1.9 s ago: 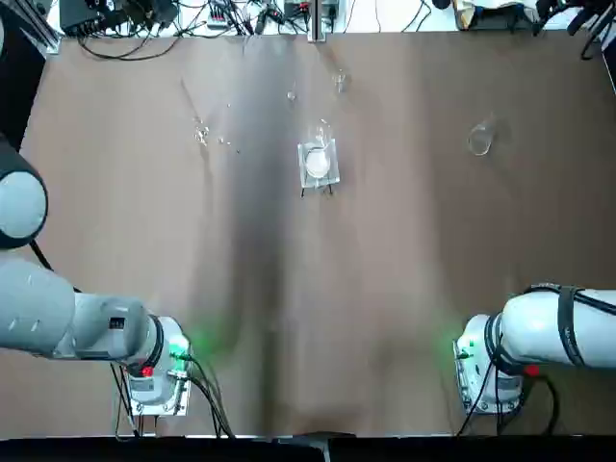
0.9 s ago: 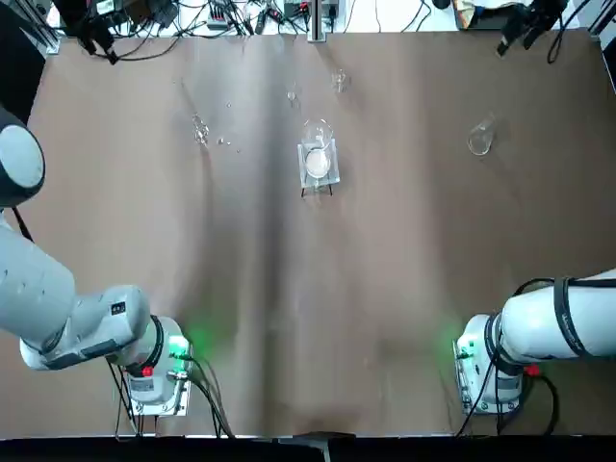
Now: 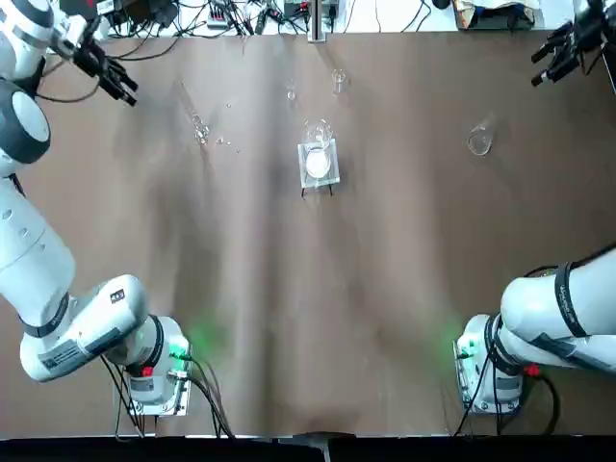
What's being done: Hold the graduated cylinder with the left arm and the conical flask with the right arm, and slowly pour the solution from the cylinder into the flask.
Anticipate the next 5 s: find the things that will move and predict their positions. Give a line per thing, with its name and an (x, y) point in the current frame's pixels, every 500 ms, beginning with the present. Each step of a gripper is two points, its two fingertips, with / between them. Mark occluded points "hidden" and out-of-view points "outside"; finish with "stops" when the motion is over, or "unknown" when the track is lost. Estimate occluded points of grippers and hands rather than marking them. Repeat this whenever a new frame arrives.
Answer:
clear glass graduated cylinder: (191, 112) (191, 112) (191, 112) (191, 112) (191, 112) (191, 112) (191, 112) (192, 111) (191, 102) (194, 74) (213, 64)
left gripper: (137, 89)/(134, 104) (167, 86)/(162, 113) (179, 91)/(173, 119) (189, 98)/(183, 126) (191, 97)/(186, 123) (193, 95)/(188, 119) (195, 96)/(191, 115) (196, 98)/(193, 112) (194, 90)/(192, 101) (199, 61)/(197, 72) (222, 52)/(219, 64)
right gripper: (532, 60)/(533, 84) (516, 82)/(521, 111) (507, 95)/(513, 122) (499, 106)/(504, 133) (494, 109)/(499, 135) (490, 111)/(494, 137) (487, 113)/(491, 137) (486, 114)/(490, 134) (486, 115)/(488, 131) stops

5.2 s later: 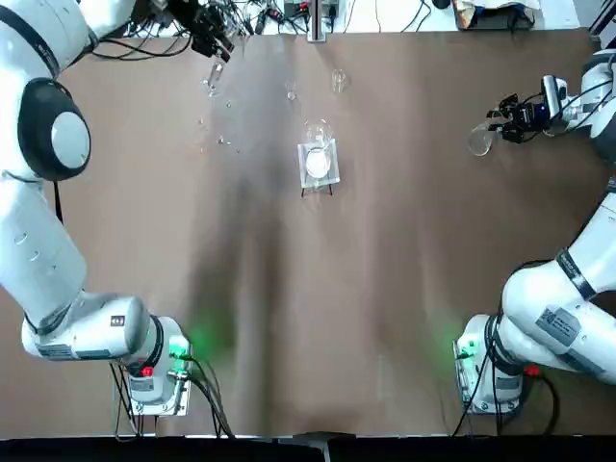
clear glass graduated cylinder: (221, 61) (238, 70) (251, 84) (265, 97) (269, 101) (271, 102) (274, 106) stops
clear glass conical flask: (483, 136) (490, 124) (503, 102) (511, 77) (504, 64) (498, 64) (489, 64) (476, 51) (466, 43) (459, 42) (452, 43)
left gripper: (232, 49)/(228, 61) (250, 66)/(245, 77) (264, 83)/(260, 93) (278, 96)/(274, 108) (282, 102)/(278, 113) (282, 103)/(279, 115) (285, 108)/(283, 120) stops
right gripper: (486, 115)/(488, 128) (492, 103)/(494, 116) (503, 80)/(506, 93) (507, 53)/(511, 67) (498, 37)/(503, 50) (492, 36)/(496, 50) (482, 37)/(487, 51) (467, 21)/(472, 35) (455, 12)/(459, 26) (446, 12)/(450, 23) (437, 14)/(442, 25)

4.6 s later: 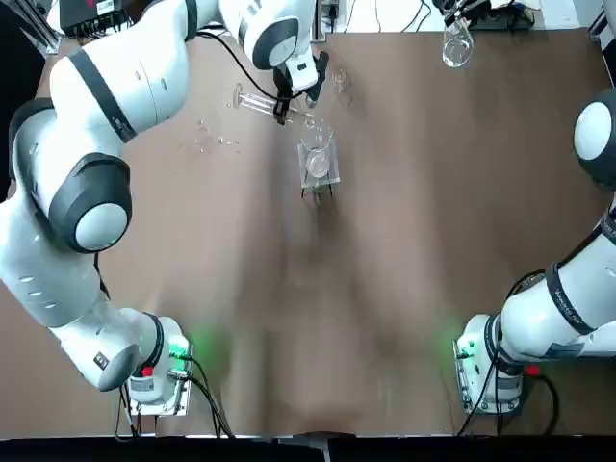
clear glass graduated cylinder: (274, 108) (273, 107) (273, 105) (272, 104) (272, 103) (272, 104) (270, 103) (252, 74) (221, 66) (198, 84) (190, 104)
clear glass conical flask: (457, 41) (451, 43) (444, 45) (436, 47) (428, 51) (422, 55) (417, 61) (400, 75) (387, 88) (374, 99) (362, 105)
left gripper: (286, 113)/(282, 125) (286, 112)/(282, 124) (286, 110)/(281, 123) (286, 109)/(281, 121) (286, 109)/(280, 121) (286, 109)/(282, 121) (283, 102)/(281, 115) (263, 69)/(259, 81) (232, 59)/(228, 72) (210, 74)/(207, 86) (200, 92)/(197, 104)
right gripper: (444, 12)/(448, 23) (436, 14)/(440, 26) (427, 17)/(432, 28) (417, 21)/(422, 33) (408, 26)/(412, 39) (401, 31)/(405, 43) (393, 36)/(397, 48) (374, 53)/(376, 66) (361, 73)/(362, 86) (348, 88)/(349, 101) (337, 97)/(338, 110)

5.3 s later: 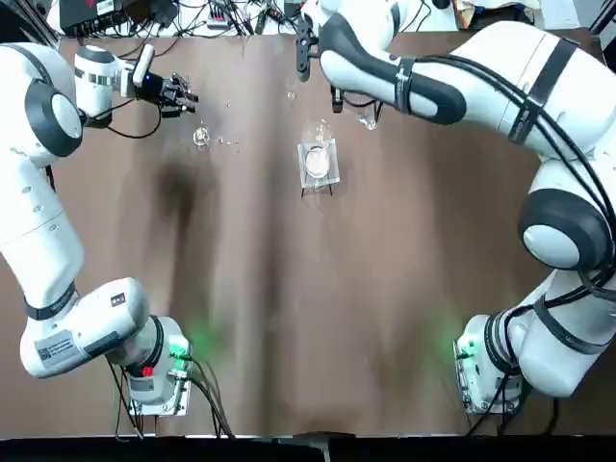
left gripper: (198, 99)/(194, 111) (196, 101)/(193, 113) (196, 100)/(192, 117) (182, 93)/(176, 119) (154, 71)/(146, 102) (136, 36)/(126, 68) (168, 31)/(162, 51) (185, 37)/(184, 51) (174, 32)/(178, 47) (142, 40)/(170, 54) (130, 51)/(164, 58)
right gripper: (336, 100)/(337, 113) (333, 105)/(334, 118) (331, 113)/(333, 125) (330, 117)/(332, 129) (329, 119)/(332, 132) stops

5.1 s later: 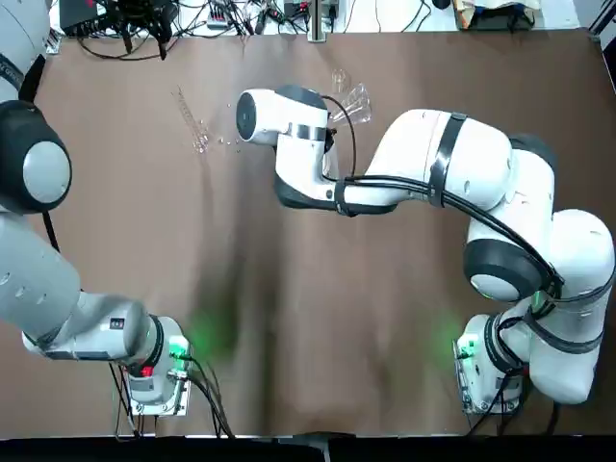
clear glass conical flask: (352, 108) (352, 108) (353, 106) (354, 104) (356, 102) (360, 98) (370, 90) (398, 69) (427, 48) (449, 66) (471, 90)
left gripper: (129, 52)/(164, 59) (123, 55)/(158, 61) (121, 48)/(158, 51) (120, 41)/(157, 41) (119, 35)/(157, 32) (119, 35)/(157, 32) (119, 35)/(157, 32) (118, 34)/(156, 32) (118, 34)/(155, 33) (119, 36)/(156, 37) (121, 39)/(157, 41)
right gripper: (327, 122)/(334, 134) (327, 122)/(334, 134) (329, 120)/(335, 131) (330, 117)/(336, 128) (332, 113)/(337, 125) (336, 102)/(339, 114) (347, 87)/(348, 100) (376, 60)/(377, 72) (405, 32)/(405, 45) (434, 46)/(435, 59) (462, 66)/(465, 79)

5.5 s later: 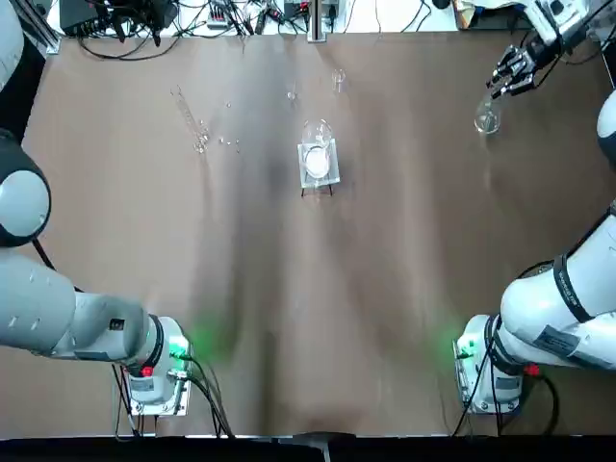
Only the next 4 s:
clear glass conical flask: (491, 112) (488, 125) (485, 139) (483, 142) stops
left gripper: (122, 41)/(158, 45) (128, 39)/(164, 42) stops
right gripper: (488, 85)/(493, 97) (486, 100)/(491, 113) (484, 116)/(490, 129) (483, 115)/(491, 133) (482, 111)/(493, 135) (487, 96)/(499, 121) (496, 62)/(506, 81) (494, 42)/(497, 52) (491, 16)/(509, 28)

